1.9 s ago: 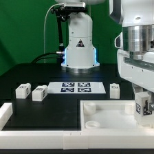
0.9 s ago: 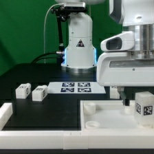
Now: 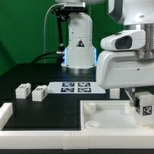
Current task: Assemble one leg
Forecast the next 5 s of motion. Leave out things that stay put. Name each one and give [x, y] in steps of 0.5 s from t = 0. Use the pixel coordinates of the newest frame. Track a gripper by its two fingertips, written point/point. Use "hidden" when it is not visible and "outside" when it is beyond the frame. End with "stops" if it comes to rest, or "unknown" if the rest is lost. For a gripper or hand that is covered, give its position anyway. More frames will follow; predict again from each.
gripper: [138, 106]/[151, 105] [137, 106]/[151, 106] [140, 104]/[150, 108] [145, 104]/[152, 109] [140, 103]/outside [135, 105]/outside [130, 106]/outside [135, 106]/[153, 105] [138, 106]/[152, 106] [140, 104]/[151, 108] [141, 104]/[148, 108]

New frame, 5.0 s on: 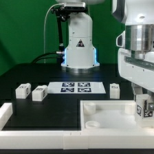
white table leg with tags: [145, 111] [146, 111] [146, 111] [146, 111] [139, 110] [142, 110] [144, 110] [145, 111] [145, 111] stops
white square tabletop: [116, 118] [116, 118] [116, 118] [116, 118] [110, 117] [114, 117] [116, 117] stops
gripper: [141, 104]/[148, 108] [134, 103]/outside [130, 105]/outside [126, 107]/[153, 106] [133, 107]/[146, 107] [137, 105]/[150, 108] [142, 104]/[149, 108] [142, 104]/[150, 109] [135, 104]/outside [132, 106]/outside [136, 106]/outside

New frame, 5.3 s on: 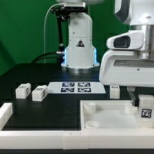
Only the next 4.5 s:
white table leg with tags: [146, 111] [145, 111] [145, 111] [146, 111] [146, 111] [146, 111] [146, 111] [138, 110] [131, 109] [125, 109]
white square tabletop: [116, 118] [116, 118] [116, 118] [116, 118] [116, 118] [116, 118] [116, 118] [111, 116] [106, 114] [102, 112]
gripper: [139, 106]/[153, 107] [139, 105]/[152, 108] [143, 105]/[149, 109] [145, 104]/[148, 110] [138, 103]/outside [133, 104]/outside [130, 106]/outside [133, 106]/outside [133, 106]/[147, 109] [118, 102]/[129, 107]

